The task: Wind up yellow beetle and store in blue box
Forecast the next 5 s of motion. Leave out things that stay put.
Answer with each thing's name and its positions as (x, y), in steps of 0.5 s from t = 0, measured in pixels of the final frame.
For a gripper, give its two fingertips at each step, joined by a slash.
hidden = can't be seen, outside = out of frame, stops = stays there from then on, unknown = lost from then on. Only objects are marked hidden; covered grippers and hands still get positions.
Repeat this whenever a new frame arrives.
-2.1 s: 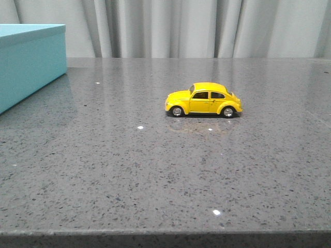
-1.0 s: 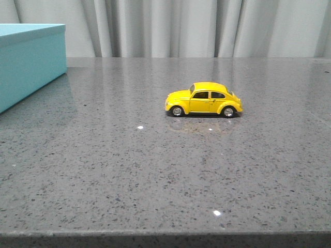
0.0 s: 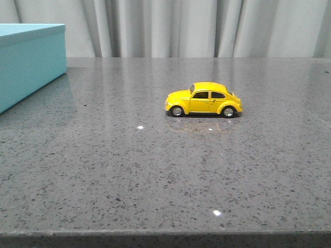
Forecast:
yellow toy beetle car: (204, 100) (204, 100) (204, 100) (204, 100) (204, 100) (203, 100) (203, 99) (202, 99) (217, 99) (244, 99) (269, 98)
right gripper: outside outside outside outside (264, 31)/(307, 35) (209, 52)/(257, 57) (199, 69)/(247, 73) (189, 85)/(236, 89) (201, 92)/(249, 93) (228, 94)/(277, 90) (251, 91)/(300, 87)

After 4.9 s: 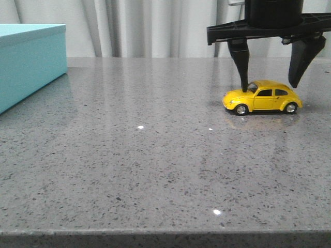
yellow toy beetle car: (263, 98) (284, 96) (283, 96) (207, 98) (108, 101) (50, 102) (45, 103) (40, 103) (40, 103) hidden hidden
left gripper: outside outside outside outside outside outside outside (53, 60)/(56, 41) (58, 104)/(63, 85) outside outside
right gripper: (245, 91)/(294, 87) (267, 88)/(317, 84) (277, 86)/(326, 82) outside outside outside outside outside outside outside outside

